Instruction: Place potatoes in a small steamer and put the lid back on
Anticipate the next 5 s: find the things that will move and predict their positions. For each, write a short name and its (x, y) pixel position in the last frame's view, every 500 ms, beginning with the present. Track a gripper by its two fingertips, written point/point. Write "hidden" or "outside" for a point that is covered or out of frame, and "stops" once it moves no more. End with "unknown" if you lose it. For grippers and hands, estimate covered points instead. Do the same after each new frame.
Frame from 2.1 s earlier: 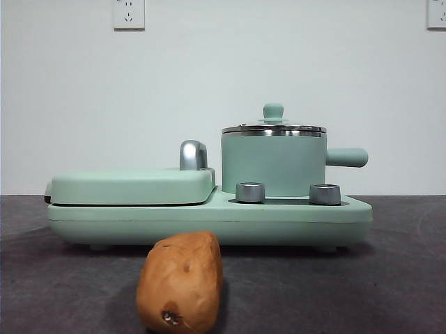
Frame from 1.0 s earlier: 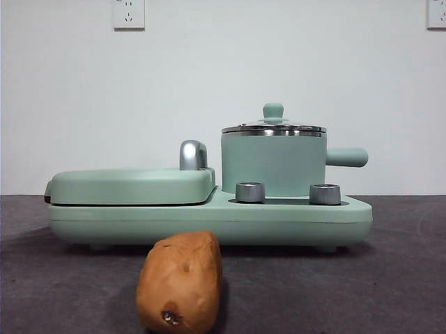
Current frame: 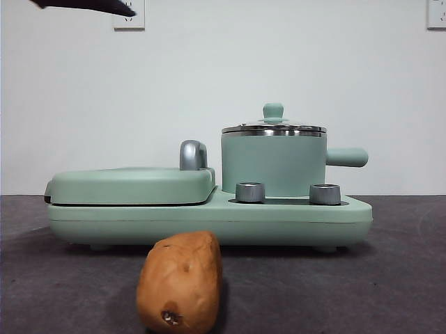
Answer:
glass lid with green knob: (274, 123) (274, 123) (274, 123) (274, 123) (274, 123) (274, 123) (273, 81) (189, 26) hidden hidden hidden
left gripper: (135, 15)/(174, 0) (174, 46)/(221, 15) (210, 77)/(259, 49) (246, 104)/(295, 91) (259, 116)/(302, 109) (264, 117)/(289, 115) (263, 71)/(284, 69) (178, 11)/(200, 8) outside outside outside
right gripper: outside outside outside outside outside outside outside (300, 0)/(363, 34) (183, 111)/(274, 148) (143, 229)/(252, 237) (136, 276)/(238, 272)

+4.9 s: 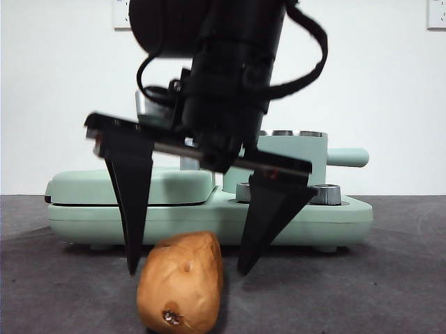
glass lid with green knob: hidden hidden hidden hidden hidden hidden hidden hidden hidden (113, 9) (186, 41)
orange-brown potato: (180, 282) (192, 276) (226, 124) (259, 128) hidden hidden hidden hidden hidden hidden hidden
right gripper: (132, 274)/(242, 274) (155, 281)/(225, 260) (200, 129)/(247, 123) (239, 130)/(275, 127) (263, 148)/(285, 148) (252, 129)/(295, 135) (263, 32)/(310, 46) outside outside outside outside

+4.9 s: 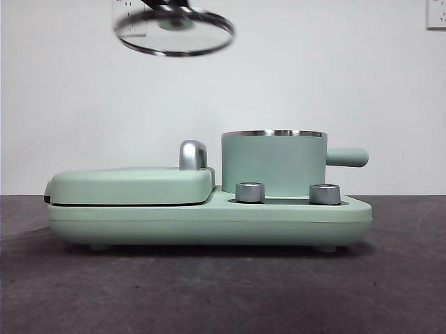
glass lid with green knob: (174, 30) (217, 70) (254, 96) (273, 104) (275, 119) (275, 123) stops
left gripper: (164, 16)/(189, 12) (207, 57)/(229, 54) (244, 85)/(264, 82) (262, 95)/(283, 93) (265, 112)/(285, 110) (266, 117)/(286, 115) (245, 86)/(284, 79) outside outside outside outside

